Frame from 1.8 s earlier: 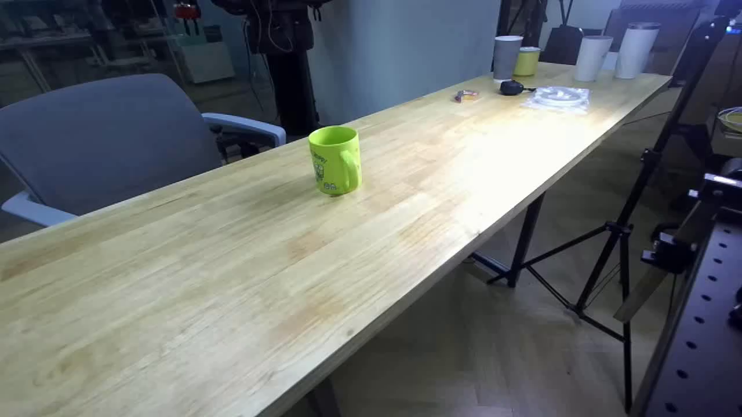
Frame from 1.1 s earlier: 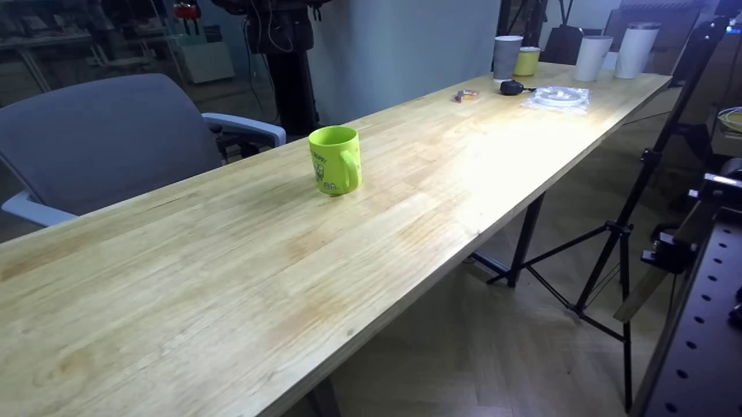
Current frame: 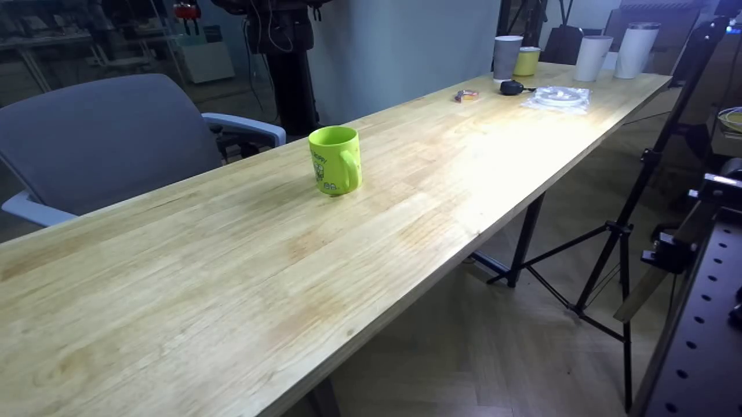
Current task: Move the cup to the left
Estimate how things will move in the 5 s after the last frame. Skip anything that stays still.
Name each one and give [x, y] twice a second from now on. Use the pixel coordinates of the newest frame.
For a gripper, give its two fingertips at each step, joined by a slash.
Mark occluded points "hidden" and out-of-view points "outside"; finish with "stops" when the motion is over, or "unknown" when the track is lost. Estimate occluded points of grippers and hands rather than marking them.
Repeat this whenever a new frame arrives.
gripper: outside outside outside outside outside/[335, 5] [339, 2]/[298, 15] [309, 19]/[265, 33] [305, 45]/[262, 61] [313, 65]/[272, 83] [320, 77]/[279, 96] [325, 93]/[285, 112]

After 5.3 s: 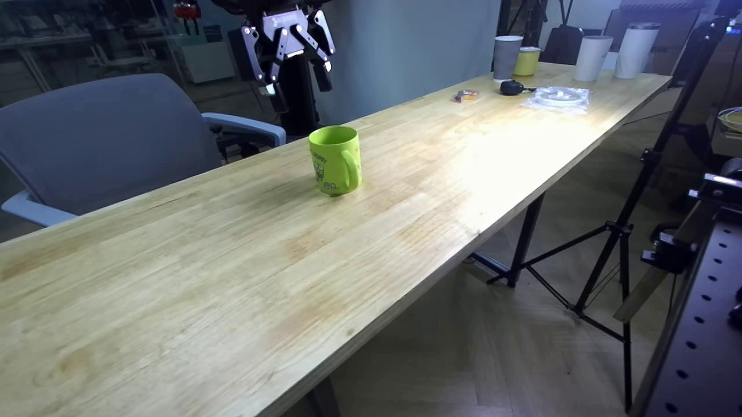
lime green mug: [336, 160] [336, 160] [336, 160] [336, 160] [334, 161] [330, 164] [326, 172] [323, 172] [323, 164] [308, 150] [286, 155]
gripper: [325, 93]/[285, 112] [325, 95]/[286, 115] [334, 125]/[297, 147] [329, 144]/[295, 167] [326, 162]/[305, 180] [314, 174]/[307, 180] [312, 168]/[309, 171] [310, 168]/[307, 170] [309, 158]/[305, 160] [294, 140]/[291, 142] [267, 150]/[264, 153]

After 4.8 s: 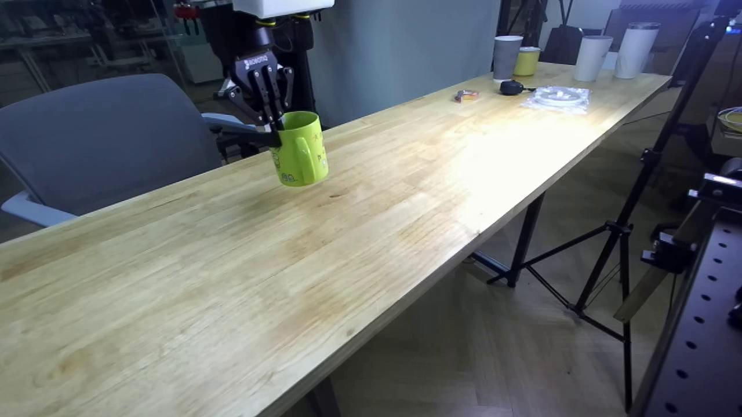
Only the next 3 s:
lime green mug: [297, 148] [269, 164] [241, 180] [232, 194] [226, 207] stops
gripper: [280, 144]/[277, 147] [247, 163]/[243, 166] [219, 180]/[215, 183] [198, 193]/[194, 197] [203, 211]/[199, 215] [211, 205]/[198, 216] [230, 179]/[196, 206]

